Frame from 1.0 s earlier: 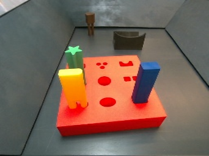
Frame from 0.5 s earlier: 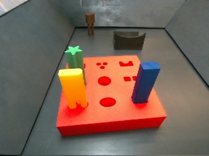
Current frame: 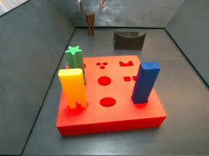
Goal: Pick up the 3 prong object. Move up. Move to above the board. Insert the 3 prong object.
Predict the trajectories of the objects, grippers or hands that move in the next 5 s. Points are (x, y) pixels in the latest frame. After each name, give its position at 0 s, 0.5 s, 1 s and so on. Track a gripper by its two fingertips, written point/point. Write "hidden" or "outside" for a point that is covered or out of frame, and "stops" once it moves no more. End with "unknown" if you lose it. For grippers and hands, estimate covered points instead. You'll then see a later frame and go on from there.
brown three-prong peg: (90, 23) (90, 23) (90, 23) (90, 23) (90, 20) (90, 15) (90, 8) (90, 0) hidden hidden hidden
gripper: (101, 13)/(83, 12) (100, 16)/(83, 14) (99, 21)/(83, 20) (94, 21)/(87, 20) (95, 21)/(87, 20) (94, 15)/(87, 15) (94, 5)/(86, 5) outside outside outside outside

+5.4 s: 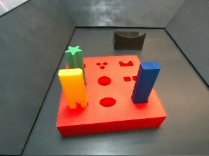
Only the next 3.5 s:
brown three-prong peg: hidden hidden hidden (95, 4) (98, 14) (101, 30) (103, 44) (103, 47)
gripper: outside outside outside outside (108, 7)/(91, 7) (113, 29)/(98, 30) (111, 42)/(98, 42) (110, 45)/(97, 45)

